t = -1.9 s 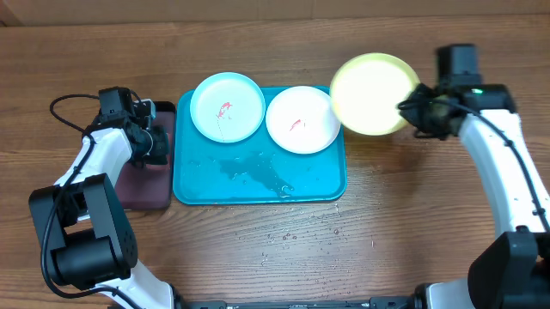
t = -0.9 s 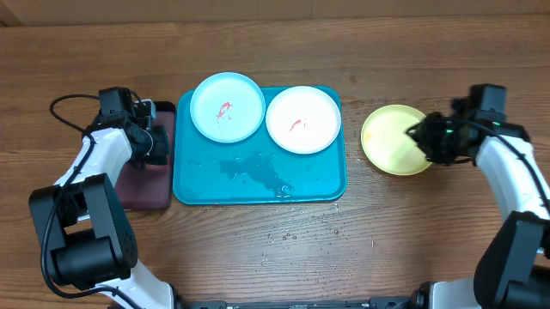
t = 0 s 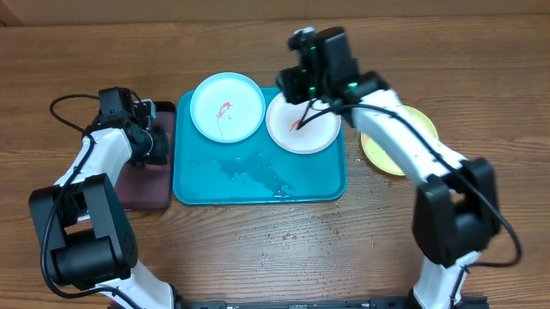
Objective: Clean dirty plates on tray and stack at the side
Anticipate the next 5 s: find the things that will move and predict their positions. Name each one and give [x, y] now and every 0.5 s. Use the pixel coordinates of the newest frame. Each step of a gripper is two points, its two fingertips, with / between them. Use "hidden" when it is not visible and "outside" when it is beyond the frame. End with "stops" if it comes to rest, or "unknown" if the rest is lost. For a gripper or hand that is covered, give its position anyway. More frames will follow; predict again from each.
light blue plate: [228, 107] [227, 107] [224, 108] [222, 115] [230, 139] [239, 163] stops
pink and green sponge: [155, 149] [155, 149] [155, 149] [155, 149] [155, 149] [155, 149] [155, 149] [152, 147] [140, 138] [140, 141] [143, 146]
robot's left gripper: [156, 147]/[156, 147] [156, 147]/[156, 147] [156, 147]/[156, 147] [156, 147]/[156, 147] [156, 147]/[156, 147] [156, 147]/[156, 147] [156, 147]/[156, 147] [152, 143]/[152, 143] [136, 136]/[136, 136] [142, 139]/[142, 139] [139, 145]/[139, 145]
robot's right gripper: [277, 84]/[295, 77] [256, 103]/[271, 95] [256, 106]/[266, 101] [252, 113]/[262, 108] [259, 116]/[260, 116] [273, 152]/[279, 150] [280, 169]/[283, 168] [276, 163]/[276, 163] stops

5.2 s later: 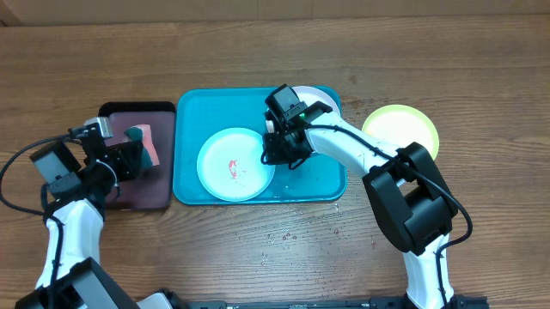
pink and green sponge: [143, 147] [147, 146] [147, 146] [147, 146] [147, 146] [147, 146] [158, 164] [195, 145] [233, 159] [231, 163] [229, 164]
robot's left gripper: [138, 144]/[138, 144] [142, 144]/[142, 144] [142, 144]/[142, 144] [142, 144]/[142, 144] [142, 144]/[142, 144] [142, 144]/[142, 144] [154, 161]/[154, 161] [191, 135]/[191, 135] [242, 165]/[242, 165] [227, 161]/[227, 161] [221, 148]/[222, 148]

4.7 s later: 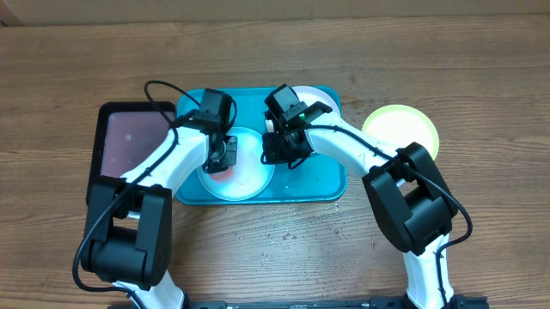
light blue plate: [236, 165] [236, 165] [236, 165] [236, 165] [236, 165] [236, 165] [236, 165] [236, 165] [235, 164] [242, 149] [238, 138]
pink and green sponge: [222, 160] [235, 166] [245, 170] [244, 172] [243, 173] [235, 170] [222, 164] [207, 158] [169, 155] [164, 157] [162, 157]
robot's left gripper: [215, 157]/[215, 157] [233, 149]/[233, 149] [241, 169]/[241, 169] [208, 157]/[208, 157] [237, 158]/[237, 158] [244, 174]/[244, 174] [212, 162]/[213, 162] [201, 149]/[201, 149] [167, 151]/[167, 151] [160, 152]/[160, 152] [153, 151]/[168, 149]
robot's right gripper: [275, 159]/[275, 159] [275, 159]/[275, 159] [275, 159]/[276, 159] [275, 160]/[275, 160] [275, 160]/[275, 160] [275, 160]/[275, 160] [275, 160]/[275, 160] [275, 163]/[278, 162] [274, 164]/[274, 164] [282, 139]/[282, 139] [284, 125]/[284, 125]

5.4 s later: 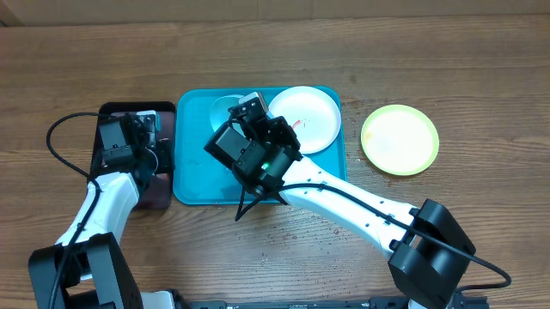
light blue plate: [235, 130] [235, 136] [234, 141] [231, 145] [227, 149] [227, 149] [227, 149] [228, 149] [228, 152] stops
robot's right gripper: [282, 123]/[282, 123] [277, 143]/[277, 143] [270, 159]/[271, 159] [253, 161]/[275, 166] [258, 144]/[283, 136] [258, 154]/[275, 150] [257, 145]/[272, 143] [263, 142]/[275, 141] [271, 155]/[271, 155] [259, 156]/[270, 157] [270, 150]/[270, 150]

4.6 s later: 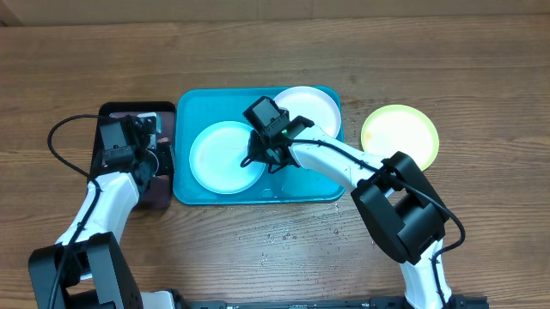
light blue plate: [228, 157] [230, 152] [233, 148] [235, 144] [230, 151] [227, 154] [230, 148] stops
robot's left gripper: [154, 154]/[171, 152] [154, 154]/[171, 152] [154, 154]/[171, 152] [155, 157]/[172, 155] [155, 158]/[172, 155] [155, 158]/[172, 156] [155, 158]/[172, 156] [152, 153]/[172, 151] [154, 155]/[169, 153] [163, 153]/[163, 153] [146, 151]/[156, 148]
robot's right gripper: [260, 152]/[271, 153] [273, 153]/[273, 153] [273, 160]/[276, 161] [266, 148]/[276, 150] [266, 161]/[267, 162] [267, 149]/[271, 150] [274, 157]/[274, 157] stops

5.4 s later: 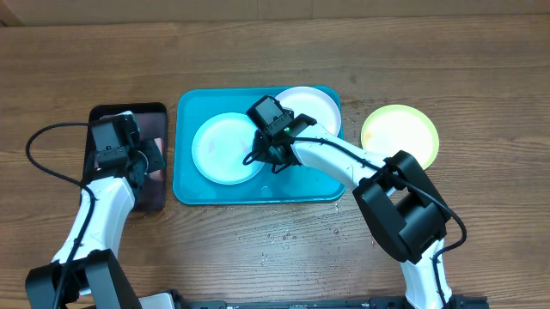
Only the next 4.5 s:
pink and green sponge: [153, 159] [152, 159] [152, 160] [145, 159] [138, 162] [144, 177] stops
robot's left gripper: [136, 155]/[147, 151] [141, 166]/[154, 161] [150, 162]/[151, 162] [124, 146]/[124, 146] [117, 159]/[124, 156] [119, 164]/[132, 158] [139, 173]/[149, 170] [137, 177]/[151, 173] [133, 182]/[148, 177] [140, 180]/[140, 180]

